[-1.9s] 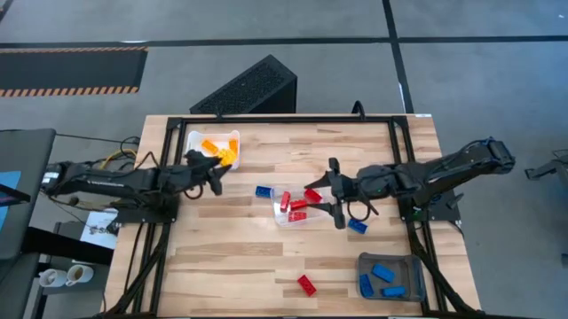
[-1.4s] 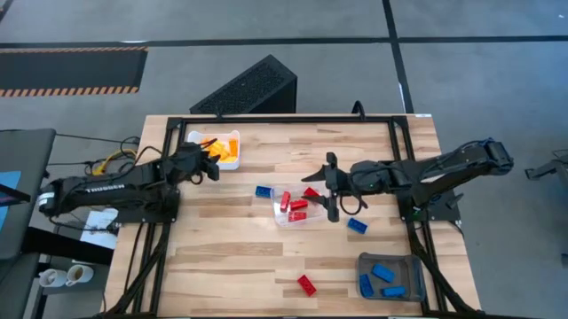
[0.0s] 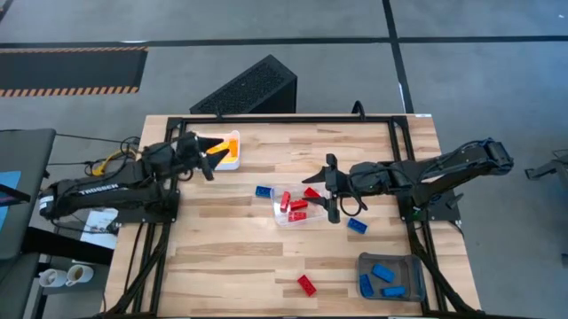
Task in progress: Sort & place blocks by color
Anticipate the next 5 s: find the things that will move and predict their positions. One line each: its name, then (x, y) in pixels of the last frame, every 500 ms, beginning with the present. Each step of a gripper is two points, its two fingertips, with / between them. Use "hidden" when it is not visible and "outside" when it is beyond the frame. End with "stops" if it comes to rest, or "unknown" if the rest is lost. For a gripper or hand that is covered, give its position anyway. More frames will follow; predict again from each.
robot's left gripper: (223, 140)/(229, 148) (231, 165)/(233, 174) (238, 179)/(239, 189) (240, 181)/(241, 191) (240, 181)/(241, 191) (240, 181)/(241, 191) (240, 182)/(241, 192) (240, 182)/(241, 192) (240, 182)/(241, 192) (238, 176)/(239, 187) (243, 182)/(243, 192)
robot's right gripper: (302, 199)/(303, 182) (302, 195)/(303, 178) (301, 173)/(305, 158) (303, 172)/(308, 159) (308, 182)/(313, 170) (312, 185)/(317, 172) stops

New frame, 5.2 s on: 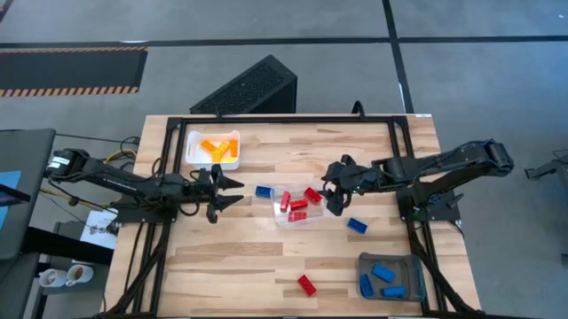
robot's right gripper: (317, 192)/(322, 179) (325, 203)/(330, 190) (325, 203)/(330, 190) (325, 203)/(330, 190) (325, 200)/(330, 187) (335, 202)/(340, 189) (346, 205)/(352, 193) (356, 218)/(362, 206) (351, 227)/(356, 215) stops

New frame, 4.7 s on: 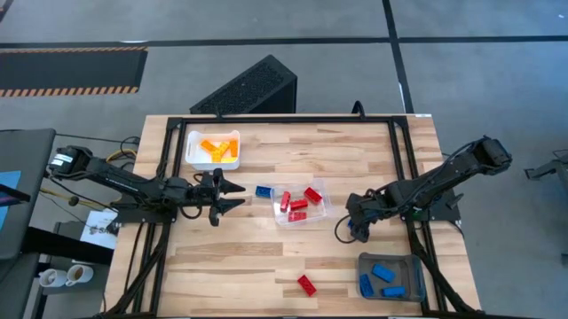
blue block: (357, 226) hidden hidden hidden (351, 230) (368, 251) (381, 265) (379, 271) (376, 276) stops
robot's left gripper: (246, 190)/(246, 200) (246, 190)/(246, 200) (246, 191)/(246, 200) (246, 191)/(246, 200) (246, 190)/(246, 200) (246, 189)/(246, 199) (246, 187)/(246, 197) (246, 187)/(246, 197) (246, 189)/(246, 199) (245, 196)/(242, 207) (241, 201)/(236, 213)
robot's right gripper: (351, 231)/(359, 213) (350, 234)/(357, 215) (351, 231)/(356, 217) (351, 226)/(353, 220) (347, 231)/(348, 225) (364, 256)/(365, 249) (384, 274)/(386, 267) (379, 280)/(384, 270) (367, 277)/(371, 264) (343, 253)/(345, 239) (334, 246)/(334, 232)

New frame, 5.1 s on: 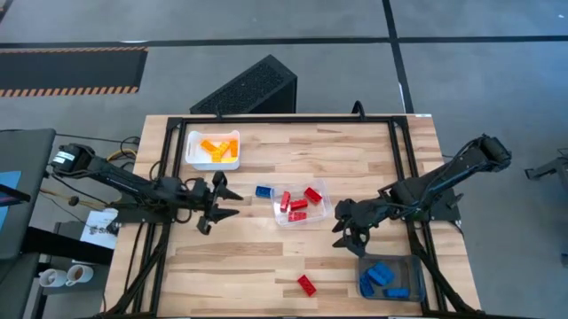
blue block: (264, 191) (264, 191) (264, 191) (264, 191) (264, 191) (259, 184) (262, 187) (268, 192) (272, 198) stops
robot's left gripper: (243, 200)/(239, 211) (249, 194)/(249, 205) (257, 191)/(258, 208) (264, 182)/(263, 197) (262, 185)/(261, 199) (255, 185)/(255, 190) (260, 179)/(261, 185) (261, 187)/(263, 193) (271, 194)/(273, 200) stops
robot's right gripper: (333, 246)/(333, 232) (328, 252)/(329, 237) (326, 253)/(326, 239) (326, 253)/(326, 239) (326, 253)/(326, 239) (326, 253)/(326, 238) (300, 221)/(304, 208) (280, 201)/(284, 192) (267, 197)/(271, 190) (268, 194)/(269, 192) (268, 195)/(268, 195)

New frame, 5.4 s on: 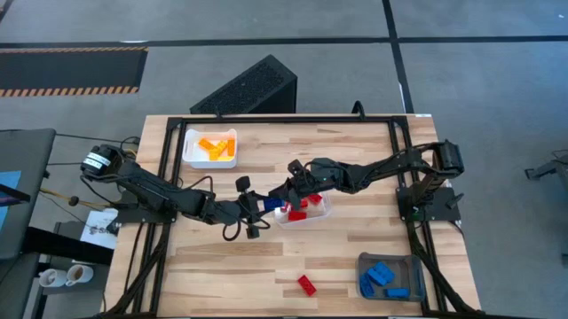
blue block: (273, 202) (273, 198) (272, 196) (271, 196) (269, 196) (270, 199) (271, 200) (271, 200) (271, 199) (285, 206) (327, 232)
robot's left gripper: (272, 197)/(274, 204) (271, 193)/(273, 199) (272, 194)/(273, 200) (272, 194)/(274, 201) (269, 194)/(271, 200) (268, 195)/(269, 202) (269, 197)/(270, 203) (269, 197)/(270, 204) (268, 194)/(270, 203) (264, 196)/(268, 211) (254, 201)/(253, 218)
robot's right gripper: (269, 199)/(269, 197) (273, 212)/(276, 205) (273, 210)/(275, 206) (274, 209)/(274, 209) (275, 211)/(275, 209) (272, 208)/(275, 200) (270, 200)/(274, 194) (271, 197)/(273, 193) (272, 195)/(273, 194) (281, 204)/(281, 202) (330, 223)/(330, 219)

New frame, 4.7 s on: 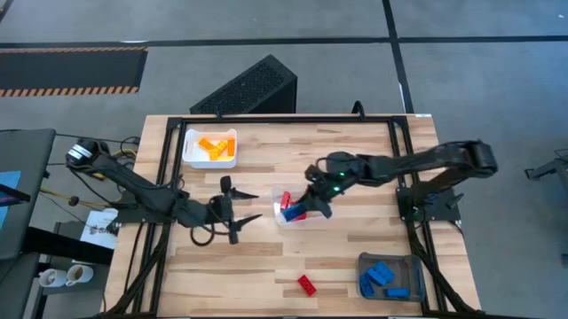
blue block: (294, 212) (349, 246) (389, 266) (400, 264) stops
robot's left gripper: (259, 197)/(262, 213) (253, 202)/(252, 219) (259, 209)/(257, 226) (260, 214)/(257, 230) stops
robot's right gripper: (294, 210)/(294, 206) (357, 236)/(358, 231) (386, 271)/(389, 263) (379, 274)/(385, 262) (317, 274)/(317, 259) (304, 276)/(308, 262) (301, 280)/(306, 265) (302, 288)/(309, 273) (304, 286)/(311, 272) (315, 279)/(318, 272) (302, 227)/(305, 219)

